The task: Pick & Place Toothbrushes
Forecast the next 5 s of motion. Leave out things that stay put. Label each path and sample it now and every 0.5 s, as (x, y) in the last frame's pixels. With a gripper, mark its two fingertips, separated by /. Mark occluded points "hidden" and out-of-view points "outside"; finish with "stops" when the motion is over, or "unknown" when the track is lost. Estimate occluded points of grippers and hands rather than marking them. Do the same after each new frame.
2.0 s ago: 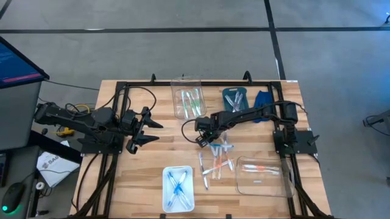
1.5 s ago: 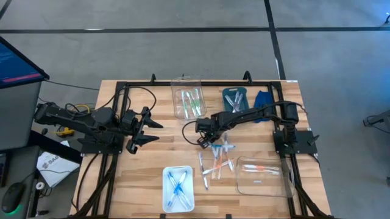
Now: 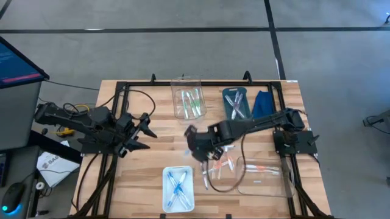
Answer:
blue and white toothbrush: (197, 153) (189, 167) (182, 181) (179, 185) stops
robot's left gripper: (157, 138)/(150, 148) (152, 162)/(142, 171) (151, 165)/(141, 175) stops
robot's right gripper: (196, 144)/(196, 144) (187, 171)/(187, 171) (183, 188)/(183, 188) (179, 197)/(179, 197) (175, 196)/(175, 196) (177, 190)/(177, 190) (178, 187)/(178, 187) (178, 186)/(178, 186) (178, 185)/(177, 185) (181, 187)/(177, 185) (174, 177)/(170, 175)

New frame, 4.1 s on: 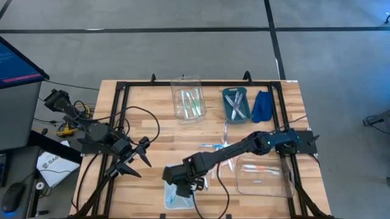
robot's left gripper: (151, 167)/(141, 177) (151, 167)/(141, 177) (151, 167)/(141, 177) (151, 166)/(141, 176) (155, 158)/(147, 169) (157, 155)/(149, 166) (156, 155)/(149, 166) (159, 147)/(153, 159) (173, 135)/(171, 146) (179, 123)/(178, 134) (180, 105)/(181, 116)
robot's right gripper: (179, 186)/(177, 185) (181, 186)/(176, 185) (174, 176)/(170, 174) (181, 162)/(178, 158) (205, 151)/(204, 146) (201, 166)/(200, 160) (207, 160)/(207, 154) (203, 135)/(203, 130) (195, 138)/(196, 132) (202, 134)/(203, 129) (210, 123)/(211, 118)

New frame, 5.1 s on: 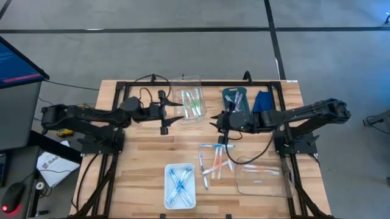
robot's left gripper: (183, 106)/(184, 116) (192, 106)/(193, 117) (198, 109)/(199, 119) (199, 108)/(200, 118) (199, 108)/(200, 118) (199, 108)/(200, 118) (199, 110)/(200, 121) (199, 127)/(198, 138) (192, 128)/(191, 138) stops
robot's right gripper: (210, 123)/(211, 118) (209, 119)/(211, 115) (205, 122)/(206, 118) (204, 122)/(205, 118) (204, 122)/(205, 118) (204, 123)/(205, 118) (204, 134)/(204, 129) (208, 155)/(207, 150) (209, 155)/(209, 150) (205, 163)/(203, 158) (211, 171)/(210, 163)

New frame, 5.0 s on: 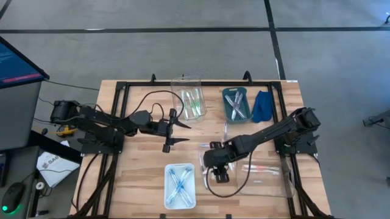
orange and white toothbrush: (218, 167) (218, 167) (218, 167) (218, 167) (218, 167) (217, 165) (216, 163) (215, 162) (214, 160) (208, 160) (201, 160)
blue and white toothbrush: (218, 145) (218, 145) (218, 145) (217, 145) (216, 145) (216, 145) (216, 145) (215, 145) (214, 144) (210, 143) (205, 141)
robot's right gripper: (211, 171)/(210, 163) (216, 170)/(214, 164) (216, 171)/(213, 163) (215, 175)/(213, 168) (214, 173)/(212, 168) (214, 170)/(212, 166) (214, 169)/(213, 165) (212, 166)/(212, 165) (211, 162)/(210, 161) (204, 159)/(204, 159) (193, 165)/(193, 165)

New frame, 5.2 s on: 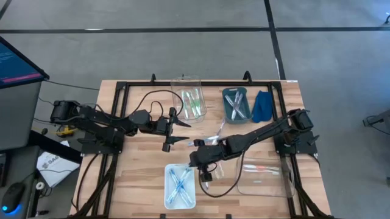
orange and white toothbrush: (199, 160) (202, 152) (206, 144) (208, 140) (220, 143) (223, 143) (215, 136) (208, 134) (204, 134) (201, 133) (200, 133)
robot's left gripper: (191, 128)/(190, 138) (191, 125)/(190, 135) (187, 118)/(187, 128) (188, 117)/(186, 129) (195, 132)/(193, 143) (194, 141)/(191, 153) (195, 129)/(195, 142) (198, 124)/(198, 135) (199, 128)/(197, 140) (199, 129)/(197, 140) (202, 131)/(200, 142)
robot's right gripper: (190, 165)/(190, 165) (185, 163)/(185, 163) (193, 152)/(193, 152) (210, 139)/(210, 139) (214, 143)/(214, 143) (231, 145)/(231, 144) (220, 137)/(220, 137) (207, 134)/(207, 134) (205, 132)/(205, 132) (200, 133)/(200, 132) (201, 134)/(201, 133)

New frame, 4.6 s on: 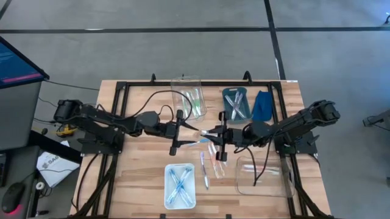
orange and white toothbrush: (200, 133) (200, 133) (199, 133) (196, 130) (191, 125) stops
robot's left gripper: (199, 130)/(197, 141) (202, 130)/(200, 141) (202, 131)/(200, 139) (201, 134)/(201, 136) (193, 125)/(193, 127) (181, 122)/(181, 124) (176, 130)/(176, 132) (182, 133)/(181, 135) stops
robot's right gripper: (201, 133)/(201, 133) (200, 134)/(200, 133) (200, 133)/(200, 132) (199, 135)/(200, 131) (194, 132)/(196, 122) (195, 136)/(197, 125) (202, 133)/(205, 122) (195, 138)/(196, 127) (193, 140)/(193, 129) (193, 138)/(194, 132) (196, 137)/(196, 136)

